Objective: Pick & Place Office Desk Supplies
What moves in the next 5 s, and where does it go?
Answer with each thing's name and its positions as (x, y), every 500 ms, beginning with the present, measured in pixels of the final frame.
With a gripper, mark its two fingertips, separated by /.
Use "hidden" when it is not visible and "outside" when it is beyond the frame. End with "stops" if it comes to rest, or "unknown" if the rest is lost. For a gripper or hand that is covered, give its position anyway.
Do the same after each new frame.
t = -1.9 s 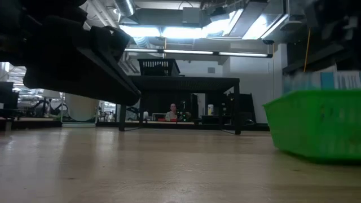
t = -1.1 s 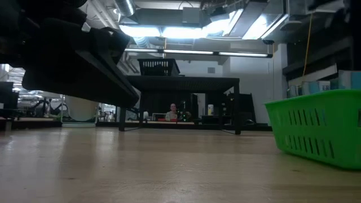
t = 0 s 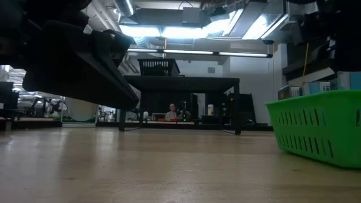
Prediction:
green plastic basket: (330, 127) (332, 128) (278, 77) (224, 27) (199, 19) (206, 40) (212, 58) (212, 70) (209, 69) (205, 69) (203, 69)
robot's left gripper: (133, 106)/(133, 106) (132, 108)/(132, 108) (135, 109)/(135, 109) (135, 110)/(135, 110) (131, 111)/(131, 111) (123, 113)/(123, 113) (112, 116)/(112, 116) (105, 116)/(105, 116) (106, 116)/(106, 116) (107, 118)/(107, 118) (107, 120)/(105, 120)
robot's right gripper: (357, 110)/(344, 108) outside/(358, 129) (349, 117)/(348, 117) (253, 36)/(253, 37) (213, 26)/(213, 26) (219, 45)/(220, 45) (227, 54)/(227, 54) (223, 73)/(223, 73) (220, 71)/(220, 72) (216, 68)/(220, 70) (210, 42)/(216, 47)

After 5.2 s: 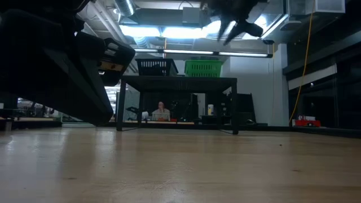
green plastic basket: (203, 69) (203, 69) (203, 69) (203, 69) (203, 69) (203, 69) (203, 69) (203, 69) (198, 69) (194, 68) (191, 68)
robot's left gripper: (106, 120)/(105, 120) (129, 105)/(128, 105) outside outside (36, 5)/(36, 5) (53, 5)/(53, 5) (64, 14)/(63, 14) (67, 14)/(67, 14) stops
robot's right gripper: (214, 39)/(220, 43) (240, 69)/(240, 69) (236, 65)/(236, 65) (259, 8)/(259, 8) (277, 54)/(277, 54) (259, 48)/(259, 48) (245, 61)/(245, 61) (233, 68)/(233, 68) (212, 74)/(212, 74) (209, 72)/(209, 72) (206, 69)/(206, 69)

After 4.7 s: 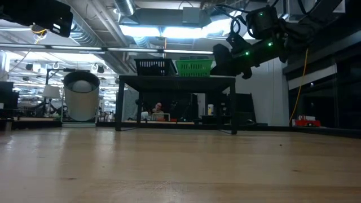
green plastic basket: (193, 68) (190, 68) (187, 68) (188, 68) (184, 68) (180, 68) stops
black plastic basket: (155, 68) (154, 68) (151, 68) (151, 68) (148, 68) (144, 68) stops
robot's left gripper: (67, 14)/(67, 14) (67, 14)/(67, 14) (67, 14)/(67, 14) (67, 14)/(67, 14) (67, 14)/(67, 14) (65, 18)/(65, 18) (65, 19)/(65, 19) (95, 43)/(95, 43) (109, 60)/(109, 60) (121, 68)/(121, 68) (120, 75)/(120, 75)
robot's right gripper: (208, 71)/(208, 71) (206, 68)/(206, 68) (204, 67)/(204, 67) (209, 72)/(209, 72) (207, 70)/(207, 70) (191, 78)/(191, 78) (210, 67)/(210, 67) (216, 37)/(216, 37) (214, 17)/(214, 17) (220, 4)/(220, 4) outside

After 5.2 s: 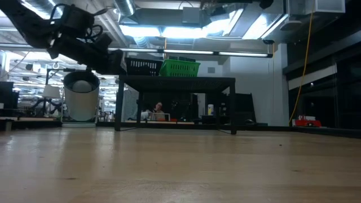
robot's left gripper: (125, 74)/(125, 74) (133, 77)/(133, 77) (133, 77)/(133, 77) (134, 75)/(134, 75) (122, 81)/(122, 81) (129, 54)/(129, 54) outside outside outside outside outside
robot's right gripper: outside outside outside outside outside outside outside (276, 24)/(279, 38) outside outside outside

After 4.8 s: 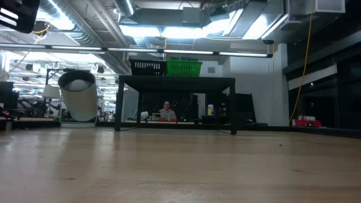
robot's left gripper: outside outside outside outside (20, 7)/outside (14, 14)/outside (15, 10)/outside (12, 12)/outside (12, 13)/outside (12, 13)/outside (9, 19)/outside
robot's right gripper: outside outside outside outside outside outside outside outside outside outside (271, 118)/(273, 118)

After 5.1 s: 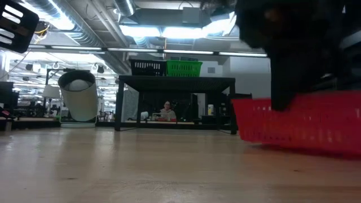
red plastic basket: (308, 122) (307, 127) (307, 127) (299, 108) (285, 76) (272, 44) (258, 39) (242, 51) (226, 63) (221, 65) (216, 68)
robot's left gripper: (9, 19)/outside (8, 24)/outside (14, 26)/outside stops
robot's right gripper: (271, 111)/(275, 113) (292, 73)/(303, 74) (325, 102)/(329, 98) (323, 129)/(326, 125) (300, 60)/(300, 60) (292, 24)/(292, 24) (269, 38)/(269, 38) (245, 56)/(245, 56) (237, 66)/(237, 67) (230, 65)/(230, 65) (224, 73)/(224, 73)

